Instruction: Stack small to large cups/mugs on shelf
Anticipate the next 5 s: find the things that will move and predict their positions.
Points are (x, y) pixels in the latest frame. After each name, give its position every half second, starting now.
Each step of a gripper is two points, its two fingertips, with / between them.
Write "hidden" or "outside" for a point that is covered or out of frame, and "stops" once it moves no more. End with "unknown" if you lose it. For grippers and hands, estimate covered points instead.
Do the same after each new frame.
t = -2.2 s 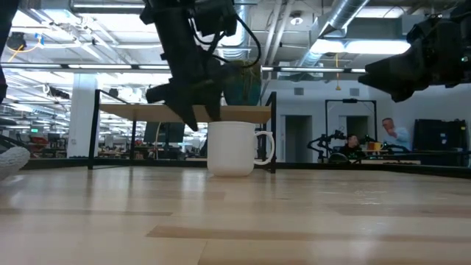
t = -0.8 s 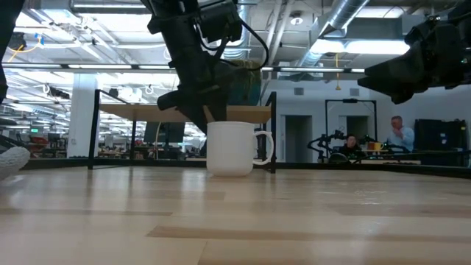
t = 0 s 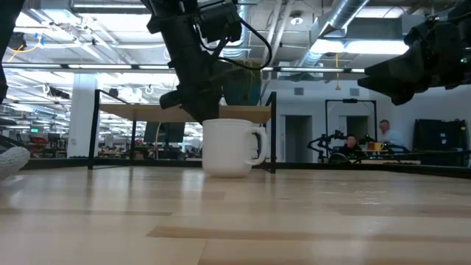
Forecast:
white ceramic mug: (230, 148) (214, 143) (176, 83) (151, 62) (138, 72) (148, 81) (155, 90) (158, 91) stops
robot's left gripper: (214, 132)/(215, 132) (204, 127)/(204, 127) (172, 72)/(172, 72) (150, 49)/(150, 49) (142, 62)/(142, 62) (151, 73)/(151, 73) (160, 87)/(160, 87) (165, 85)/(165, 85) (165, 85)/(165, 85) (166, 90)/(166, 90) (169, 90)/(169, 90)
robot's right gripper: (366, 72)/(359, 83) (368, 71)/(360, 83) (368, 71)/(360, 83) (367, 70)/(359, 82) (367, 68)/(359, 80) (367, 62)/(359, 75) stops

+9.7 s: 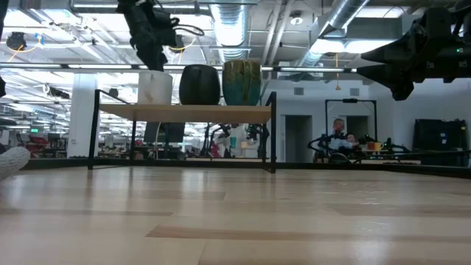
robot's left gripper: (164, 83)/(161, 80) (181, 33)/(177, 23) outside outside (135, 37)/(111, 27) (146, 58)/(131, 51) (149, 78)/(144, 71) (137, 93)/(136, 87) (135, 93)/(133, 87) (133, 86)/(131, 80) (133, 85)/(130, 79)
robot's right gripper: (363, 56)/(358, 71) (363, 56)/(358, 71) (363, 67)/(358, 80) (363, 62)/(358, 75) (363, 64)/(358, 76) (368, 61)/(359, 71) (360, 69)/(357, 78) (358, 72)/(356, 82) (356, 82)/(358, 90) (357, 69)/(357, 78) (357, 79)/(358, 87)

